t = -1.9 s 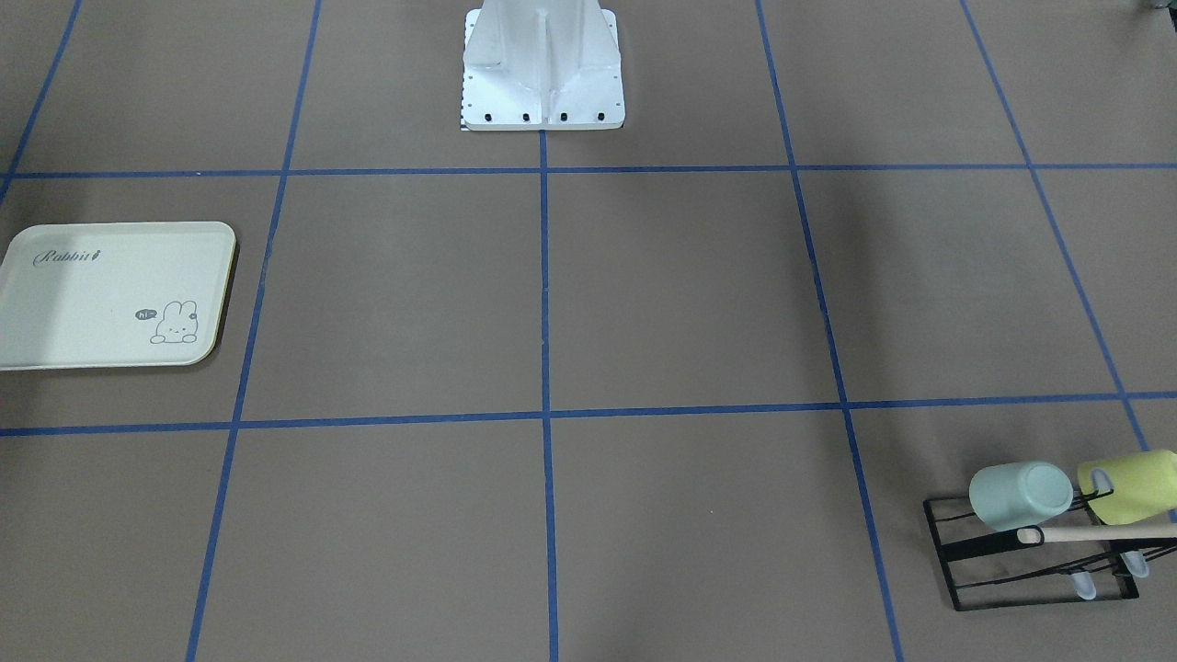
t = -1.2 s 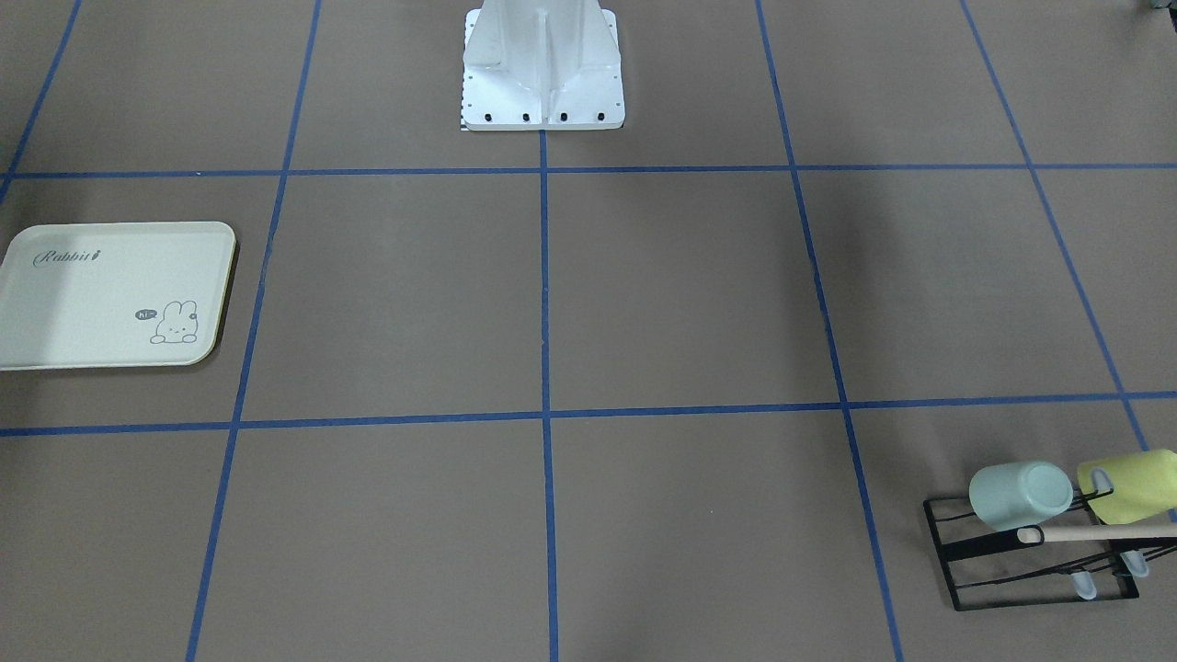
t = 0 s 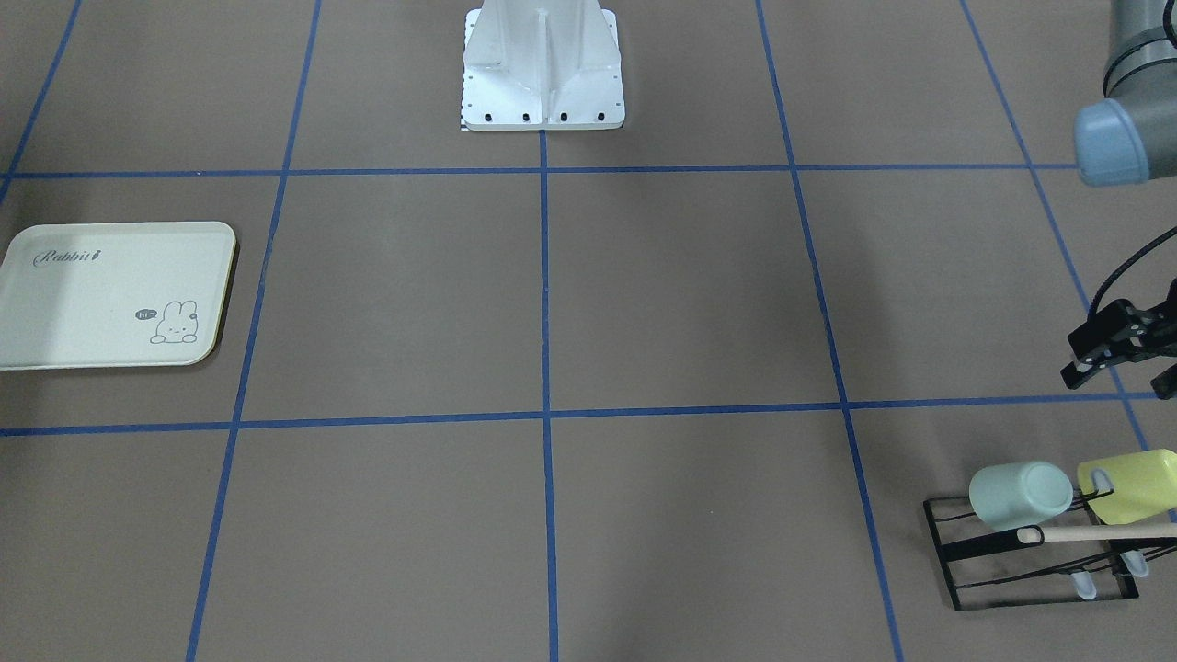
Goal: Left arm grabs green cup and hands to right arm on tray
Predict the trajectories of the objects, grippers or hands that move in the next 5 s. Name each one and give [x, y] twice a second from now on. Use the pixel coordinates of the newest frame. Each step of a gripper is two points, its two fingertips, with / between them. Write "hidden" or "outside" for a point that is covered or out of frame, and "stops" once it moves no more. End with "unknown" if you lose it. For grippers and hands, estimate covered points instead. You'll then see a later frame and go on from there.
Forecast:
pale green cup: [1021, 495] [1021, 495] [1021, 495] [1021, 495] [1021, 495] [1021, 495] [1021, 495] [1032, 497] [1044, 499] [1059, 497] [1068, 487]
robot's left gripper: [1153, 392]/[1068, 382] [1100, 434]/[1025, 432] [1091, 454]/[1015, 462] [1075, 464]/[999, 476] [1056, 471]/[981, 482] [1056, 477]/[982, 488] [1052, 484]/[985, 494] [1065, 488]/[998, 499] [1066, 494]/[1009, 504] [1102, 501]/[1046, 512] [1116, 480]/[1059, 488]

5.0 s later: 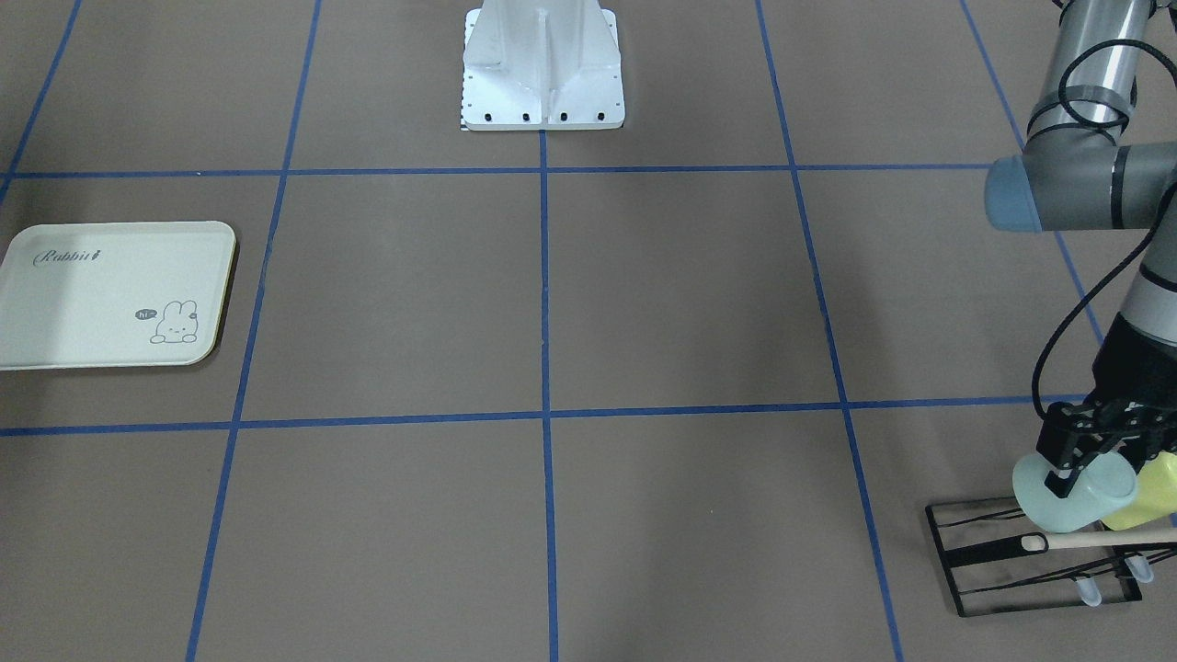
pale green cup: [1076, 491] [990, 446] [905, 401] [831, 364] [787, 345] [726, 313] [666, 269] [607, 179] [564, 100] [555, 48] [547, 29]
robot's left gripper: [1115, 483]/[1058, 491] [1113, 435]/[1054, 446] [979, 385]/[937, 400] [847, 353]/[813, 366] [822, 339]/[789, 349] [774, 316]/[744, 326] [676, 264]/[648, 273] [603, 171]/[577, 176] [589, 90]/[575, 98] [580, 31]/[568, 40] [571, 19]/[556, 31]
robot's right gripper: outside outside outside outside [57, 310]/outside [259, 275]/[207, 304] [386, 171]/[345, 223] [440, 52]/[427, 126] outside/[447, 58] outside/[452, 25] outside/[462, 15]

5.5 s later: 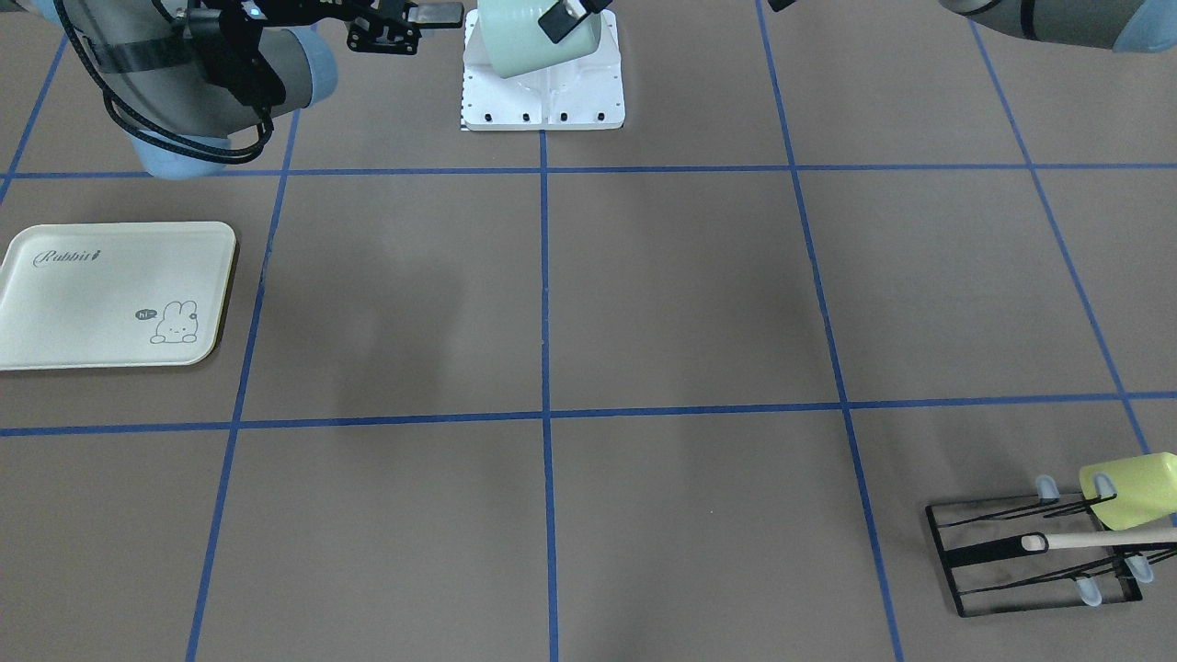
pale green cup: [539, 28] [511, 18] [503, 19] [498, 22] [492, 24] [489, 22] [488, 26] [463, 68] [401, 170] [326, 264] [199, 328]
robot's left gripper: [561, 21]/[544, 34] [535, 12]/[514, 26] [522, 17]/[500, 31] [521, 18]/[498, 33] [519, 19]/[496, 34] [516, 15]/[492, 29] [515, 15]/[492, 29] [524, 7]/[489, 18] [526, 8]/[489, 16] [539, 55]/[494, 56] [636, 176]/[580, 165]
robot's right gripper: outside/[464, 14] outside/[465, 21] outside/[466, 26] outside/[471, 27] outside/[477, 19] outside/[477, 17] outside/[475, 4] outside [440, 51]/[441, 54] [316, 267]/[316, 269] [168, 400]/[166, 402]

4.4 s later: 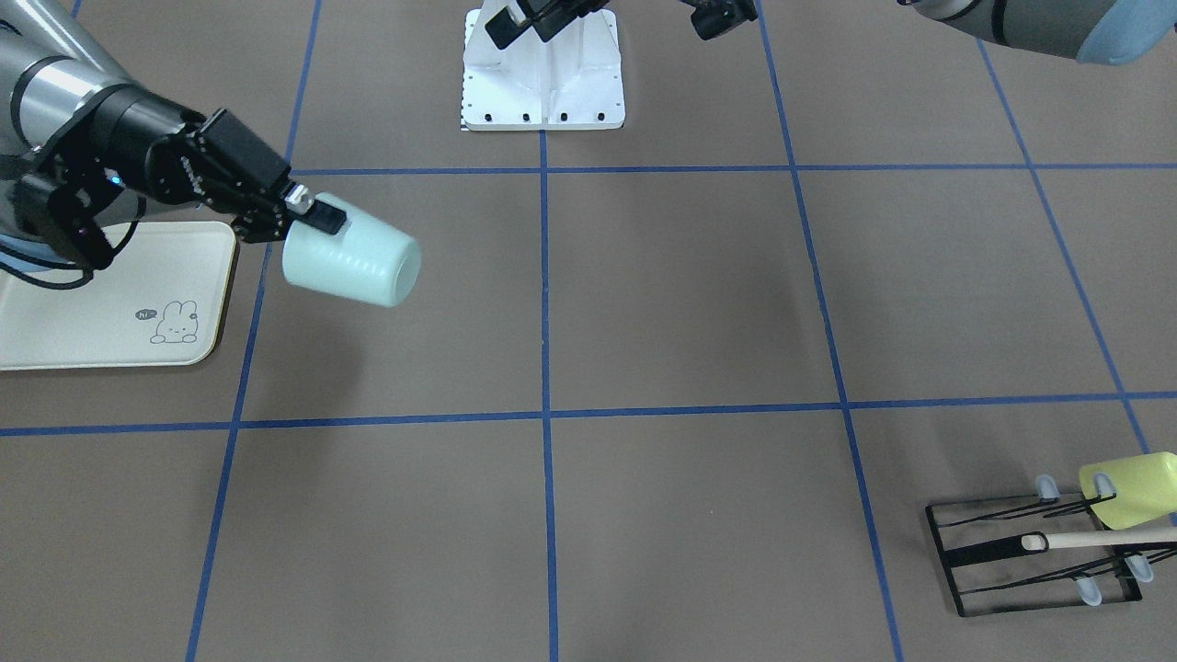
pale green cup: [351, 252] [224, 315] [97, 379] [2, 427] hidden hidden [59, 299] [74, 293] [88, 287] stops
robot's left gripper: [535, 39]/[493, 42] [607, 154]/[553, 144] [776, 276]/[713, 260] [937, 320]/[860, 306] [1037, 326]/[951, 316] [1049, 325]/[964, 317] [1081, 309]/[996, 303] [1097, 300]/[1012, 295] [1097, 300]/[1013, 294] [1098, 300]/[1013, 294] [1108, 298]/[1022, 292]
robot's right gripper: [343, 224]/[343, 226] [198, 386]/[197, 388] [59, 422]/[56, 423] outside outside [52, 290]/[50, 291] [92, 282]/[89, 283] [110, 278]/[107, 279] [115, 279]/[108, 282] [110, 260]/[55, 277] outside

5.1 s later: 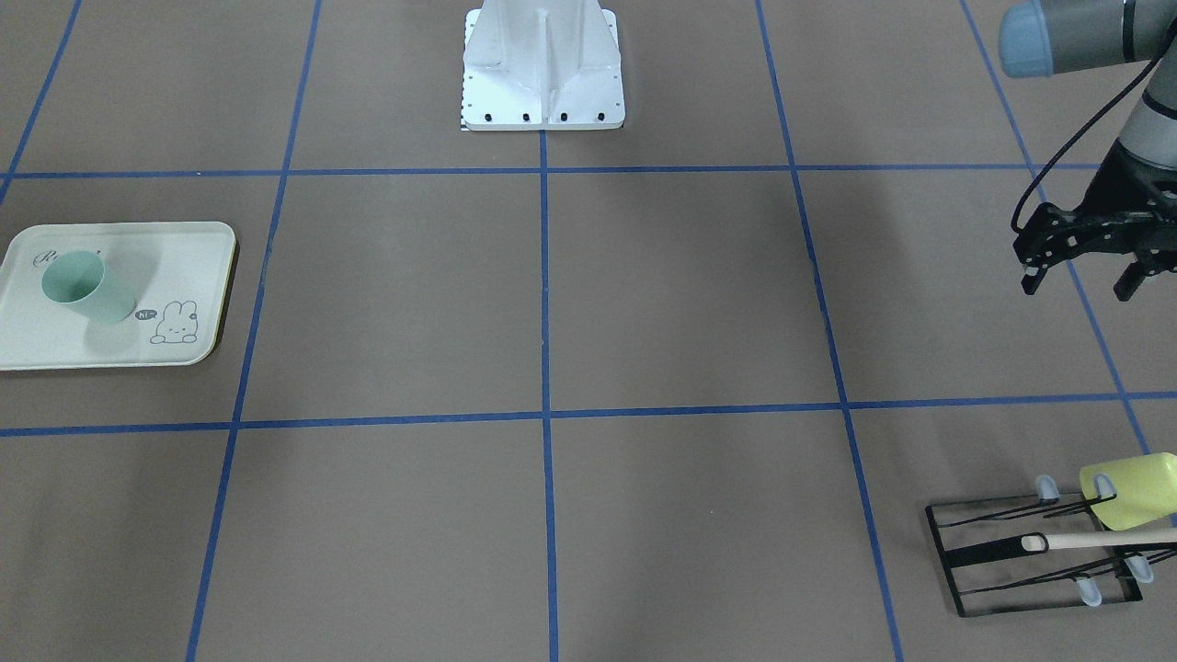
robot's left gripper: [1117, 296]/[1030, 289] outside/[1112, 253] outside outside outside outside stops

